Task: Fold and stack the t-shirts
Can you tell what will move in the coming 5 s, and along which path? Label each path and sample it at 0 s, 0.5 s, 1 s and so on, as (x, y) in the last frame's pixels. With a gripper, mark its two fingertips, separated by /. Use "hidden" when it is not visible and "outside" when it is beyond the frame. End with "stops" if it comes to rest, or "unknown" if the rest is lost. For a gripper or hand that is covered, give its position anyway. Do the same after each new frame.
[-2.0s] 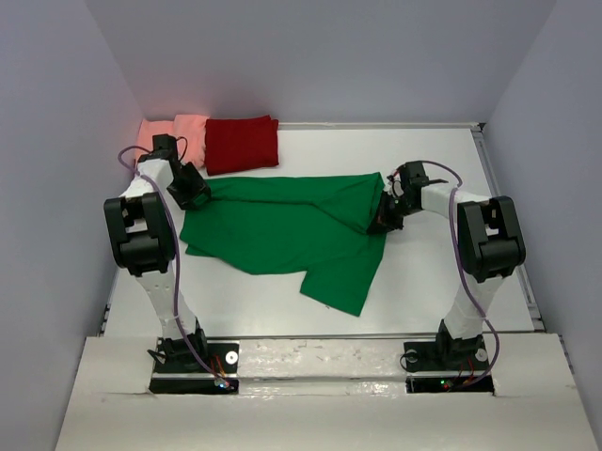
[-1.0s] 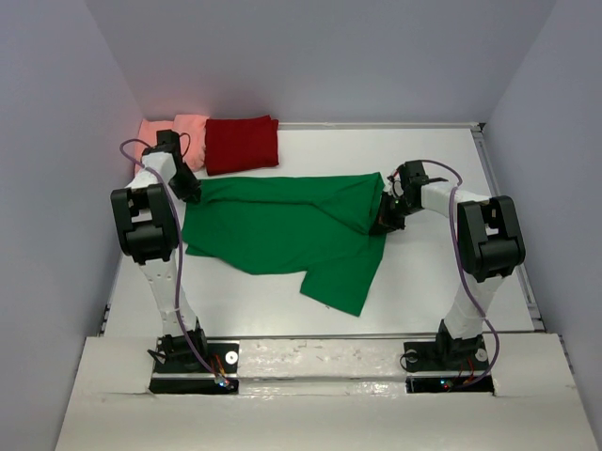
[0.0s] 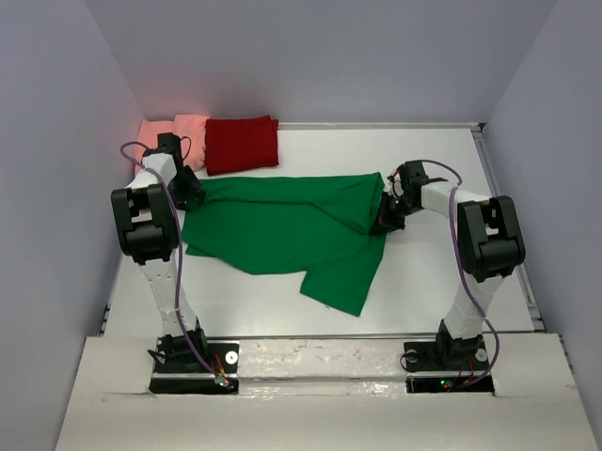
robot's left gripper: (190, 210)/(202, 203) (192, 207)/(192, 207) (188, 199)/(188, 199) (173, 202)/(189, 193) (197, 188)/(212, 180) (232, 187)/(247, 180) (235, 198)/(250, 192) stops
robot's right gripper: (370, 233)/(370, 233) (370, 233)/(370, 233) (370, 233)/(370, 233) (370, 233)/(370, 233) (359, 198)/(369, 201) (331, 185)/(341, 188) (326, 184)/(335, 187) (321, 192)/(330, 195) (326, 207)/(326, 207) (315, 213)/(324, 219) (314, 223)/(323, 229)

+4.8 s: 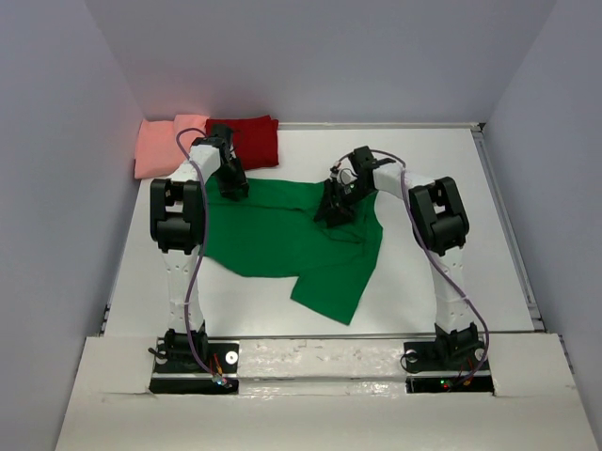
robot's right gripper: (314, 221)/(323, 227) (310, 218)/(317, 226) (311, 201)/(319, 205) (332, 217)/(344, 215) (328, 210)/(340, 207) (322, 205)/(331, 204) (324, 211)/(324, 211) (321, 218)/(321, 218) (313, 225)/(324, 227) (308, 225)/(322, 230) (305, 220)/(319, 226)

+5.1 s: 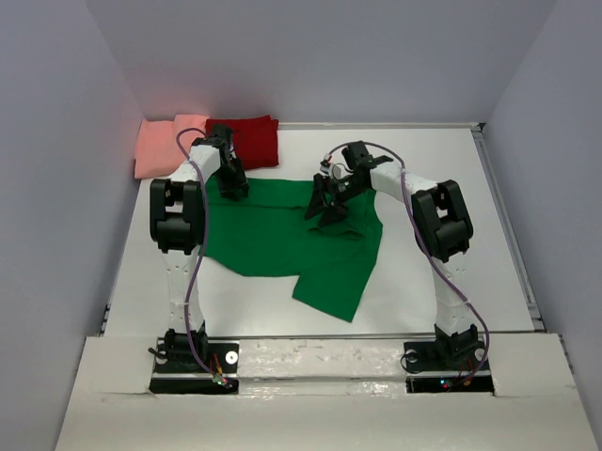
green t-shirt: (291, 233) (291, 233) (291, 233) (291, 233) (292, 233) (297, 229) (308, 214) stops
robot's left gripper: (238, 200)/(248, 197) (238, 200)/(248, 197) (238, 200)/(248, 196) (237, 202)/(247, 198) (237, 202)/(247, 199) (238, 204)/(248, 200) (251, 190)/(260, 186) (244, 162)/(262, 154) (213, 199)/(229, 194) (214, 254)/(227, 248) (219, 270)/(231, 260)
robot's right gripper: (305, 219)/(318, 225) (301, 228)/(315, 234) (305, 186)/(321, 189) (355, 189)/(355, 189) (359, 198)/(359, 198) (367, 190)/(367, 190) (376, 176)/(376, 176) (377, 167)/(382, 167) (379, 190)/(394, 194) (381, 262)/(396, 268) (381, 265)/(396, 271)

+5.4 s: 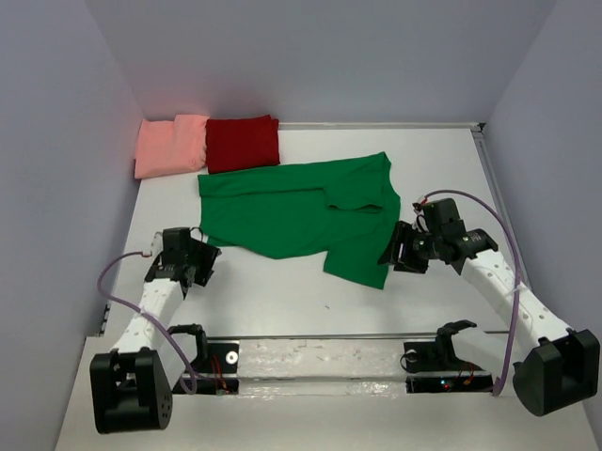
robot's left gripper: (211, 269)/(218, 252) (203, 273)/(203, 253) (208, 260)/(207, 241) (208, 249)/(208, 241) (209, 248)/(209, 238) (209, 244)/(209, 236) (210, 241)/(210, 241) (211, 238)/(211, 238) stops
robot's right gripper: (378, 262)/(393, 267) (375, 260)/(390, 265) (374, 258)/(389, 263) (374, 258)/(389, 263) (374, 258)/(389, 263) (375, 258)/(389, 263) (375, 258)/(389, 263) (380, 275)/(396, 281) (378, 284)/(391, 291) (373, 284)/(382, 289) (371, 279)/(381, 285)

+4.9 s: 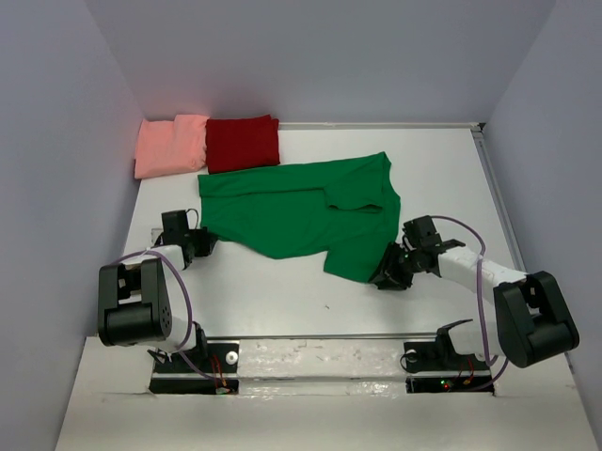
green t-shirt: (309, 212) (309, 212) (309, 212) (309, 212) (309, 211) (309, 210) (305, 208) (303, 205) (302, 202) (302, 199) (303, 197)
robot's left gripper: (215, 237)/(215, 237) (215, 235)/(215, 235) (215, 236)/(215, 236) (215, 236)/(215, 236) (219, 238)/(219, 238) (224, 238)/(224, 238) (217, 245)/(217, 245) (207, 249)/(207, 249) (203, 245)/(203, 245) (198, 230)/(198, 230) (194, 218)/(194, 218)
robot's right gripper: (371, 280)/(380, 286) (379, 279)/(390, 285) (379, 280)/(391, 286) (378, 282)/(378, 282) (384, 270)/(384, 270) (387, 258)/(387, 258) (391, 233)/(391, 233) (401, 222)/(401, 222) (400, 209)/(400, 209) (397, 196)/(397, 196) (394, 178)/(394, 178)

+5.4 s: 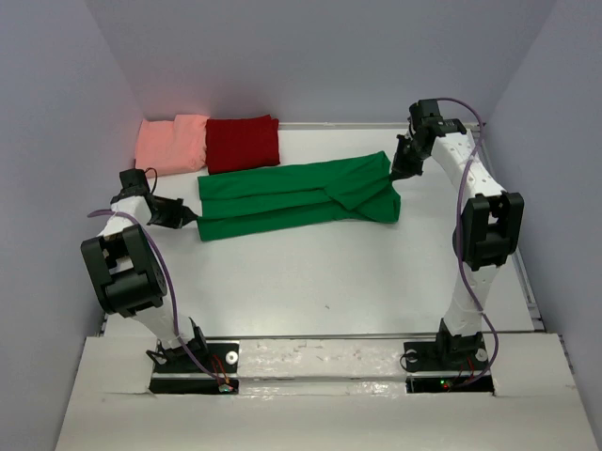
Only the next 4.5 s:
robot's left gripper: (195, 217)/(195, 217) (194, 205)/(194, 205) (199, 201)/(199, 201) (199, 198)/(199, 198) (199, 200)/(199, 200) (200, 201)/(200, 201) (194, 205)/(200, 187) (192, 201)/(197, 183) (204, 193)/(210, 179) (277, 190)/(277, 190)
robot's right gripper: (393, 178)/(393, 178) (392, 177)/(392, 177) (392, 176)/(392, 176) (390, 172)/(390, 172) (390, 168)/(390, 168) (388, 170)/(388, 170) (389, 166)/(389, 166) (371, 154)/(390, 162) (363, 155)/(382, 166) (369, 172)/(369, 172)

